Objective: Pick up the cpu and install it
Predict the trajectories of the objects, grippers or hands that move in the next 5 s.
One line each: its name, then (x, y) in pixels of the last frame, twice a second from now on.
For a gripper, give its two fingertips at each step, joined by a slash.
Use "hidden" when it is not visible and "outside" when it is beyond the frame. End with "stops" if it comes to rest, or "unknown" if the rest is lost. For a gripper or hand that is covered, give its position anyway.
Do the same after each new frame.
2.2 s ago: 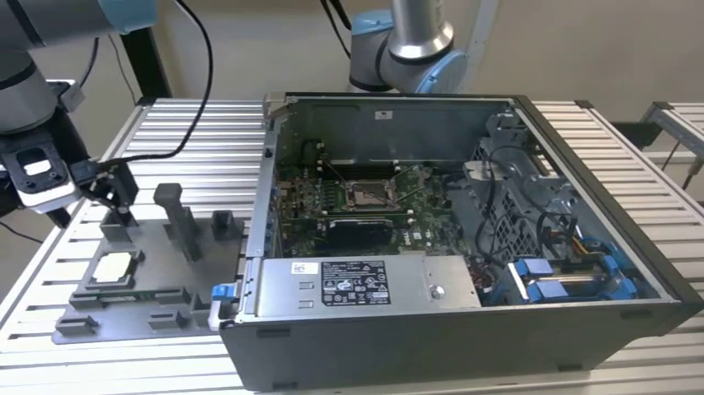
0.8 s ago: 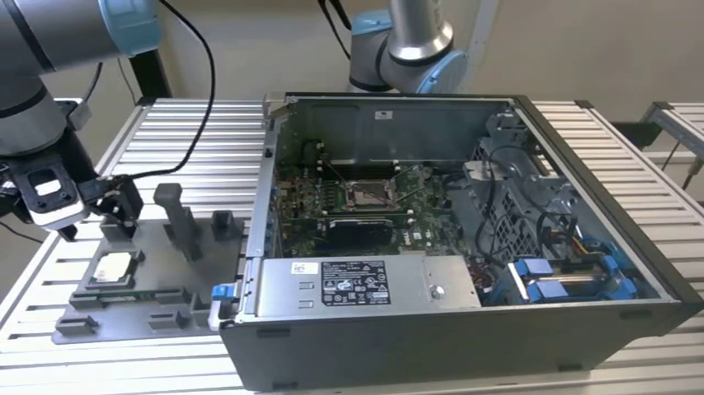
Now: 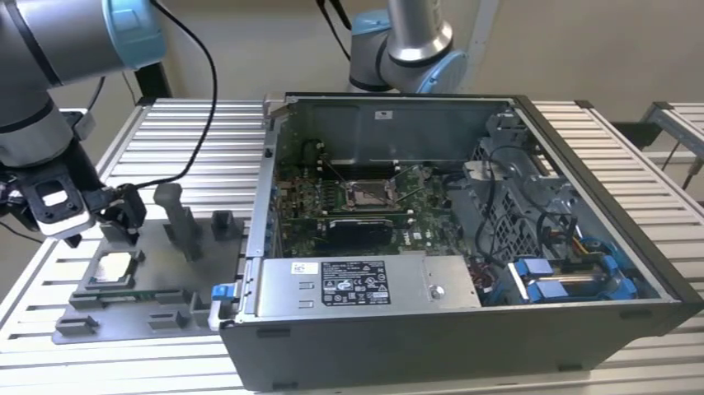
gripper: (133, 239)/(67, 242) (135, 242)/(69, 245) (136, 245)/(70, 248) (136, 249)/(70, 252) (135, 252)/(70, 256) (137, 253)/(71, 257) (137, 253)/(71, 257) (137, 254)/(72, 258) (138, 256)/(73, 260) stops

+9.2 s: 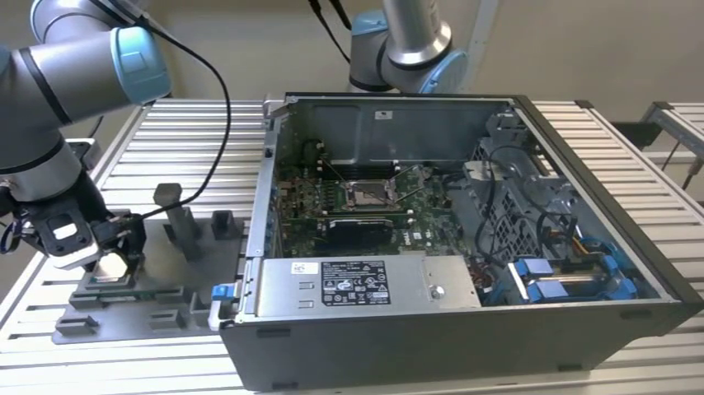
gripper: (138, 261)/(73, 265) (138, 261)/(74, 265) (138, 262)/(74, 265) (138, 262)/(73, 266) (138, 262)/(73, 266) (138, 262)/(73, 266) (110, 269)/(110, 269) (110, 269)/(110, 269) (110, 269)/(110, 269) (108, 268)/(108, 268) (103, 261)/(103, 261)

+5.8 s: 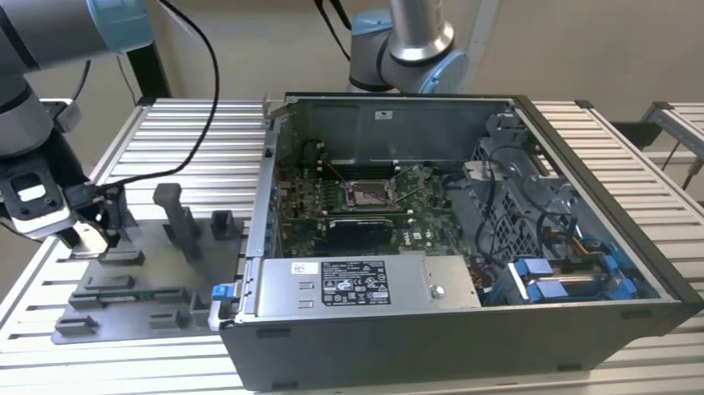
square silver CPU: (90, 239) (83, 229) (75, 218) (66, 206) (57, 194) (48, 181) (37, 166) (26, 150) (24, 146) stops
gripper: (92, 245)/(92, 245) (85, 234)/(85, 234) (79, 222)/(79, 222) (72, 210)/(72, 210) (65, 196)/(65, 196) (56, 182)/(56, 182) (46, 167)/(46, 167) (35, 152)/(35, 152) (28, 141)/(28, 141) stops

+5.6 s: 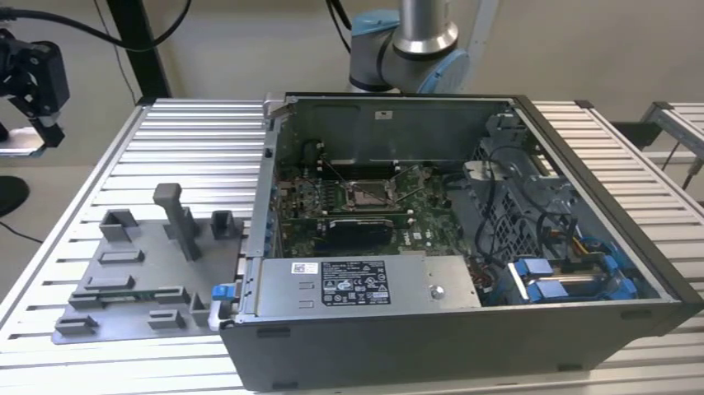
square silver CPU: (21, 142) (38, 141) (55, 141) (74, 140) (96, 140) (118, 140) (140, 139) (163, 139) (186, 139) (209, 138) (231, 138)
gripper: (28, 140)/(28, 140) (41, 141)/(41, 141) (61, 141)/(61, 141) (82, 141)/(82, 141) (103, 140)/(103, 140) (124, 140)/(124, 140) (147, 140)/(147, 140) (169, 140)/(169, 140) (191, 140)/(191, 140) (213, 140)/(213, 140) (235, 140)/(235, 140)

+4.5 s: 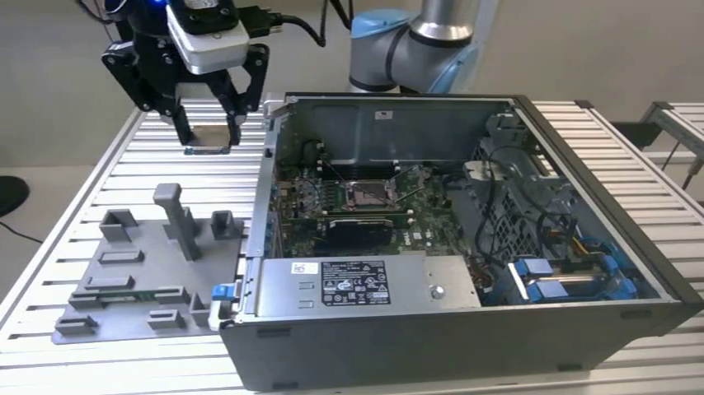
square silver CPU: (209, 138) (231, 138) (253, 138) (275, 138) (297, 137) (318, 137) (340, 137) (360, 135) (368, 129) (371, 122) (371, 113)
gripper: (213, 140)/(213, 140) (235, 140)/(235, 140) (256, 140)/(256, 140) (277, 140)/(277, 140) (298, 140)/(298, 140) (319, 140)/(319, 140) (339, 140)/(339, 140) (359, 139)/(359, 139) (370, 133)/(370, 133) (371, 126)/(371, 126) (370, 117)/(370, 117)

